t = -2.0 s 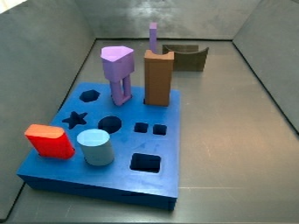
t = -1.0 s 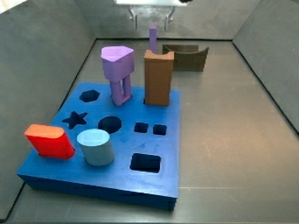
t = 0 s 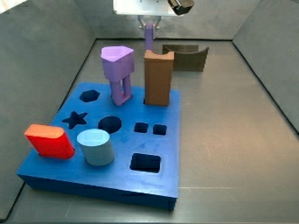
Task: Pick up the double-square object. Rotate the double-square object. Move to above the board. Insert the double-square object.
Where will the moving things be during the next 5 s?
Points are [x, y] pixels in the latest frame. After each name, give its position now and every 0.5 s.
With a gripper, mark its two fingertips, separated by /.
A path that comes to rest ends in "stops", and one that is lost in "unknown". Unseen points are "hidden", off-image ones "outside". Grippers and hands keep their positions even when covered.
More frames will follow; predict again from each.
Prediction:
purple double-square peg: [149, 40] [149, 40] [149, 40] [139, 29] [129, 17] [120, 6] [117, 1] stops
gripper: [158, 39]/[143, 38] [156, 39]/[144, 39] [156, 39]/[145, 39] [145, 32]/[133, 32] [135, 17]/[122, 17] outside outside outside outside outside outside

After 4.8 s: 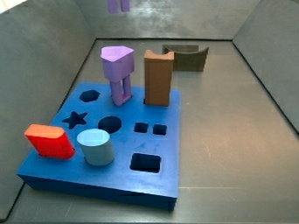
purple double-square peg: [118, 1] [118, 1] [119, 13] [119, 26] [120, 38] [121, 42] [121, 47] [122, 51] stops
gripper: outside outside outside [118, 19]/[119, 15] [120, 37]/[121, 32] [122, 50]/[123, 45] [122, 49]/[124, 37] [120, 29]/[122, 19] [123, 27]/[117, 18] [128, 26]/[112, 19] [132, 25]/[108, 20]

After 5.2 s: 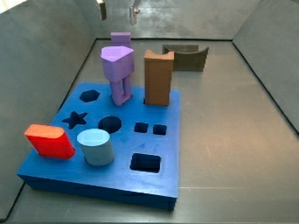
purple double-square peg: [122, 51] [122, 51] [122, 51] [122, 51] [121, 50] [121, 30] [123, 7] hidden hidden hidden hidden
gripper: [133, 24]/[107, 21] [135, 22]/[105, 22] [135, 27]/[105, 27] [135, 42]/[107, 42] [128, 48]/[116, 48] [130, 29]/[117, 28] [131, 7]/[117, 7] outside outside outside outside

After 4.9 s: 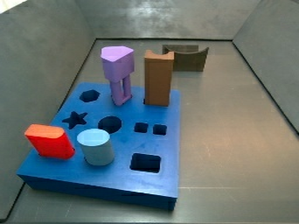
purple double-square peg: hidden hidden hidden [141, 1] [150, 29] [161, 76] [148, 98] [148, 100] [148, 103] [151, 104] [152, 112]
gripper: outside outside outside outside [169, 31]/[137, 28] [176, 82]/[147, 77] [162, 103]/[137, 98] [160, 104]/[136, 101] [161, 108]/[137, 106] [164, 107]/[141, 105] [166, 114]/[144, 112]

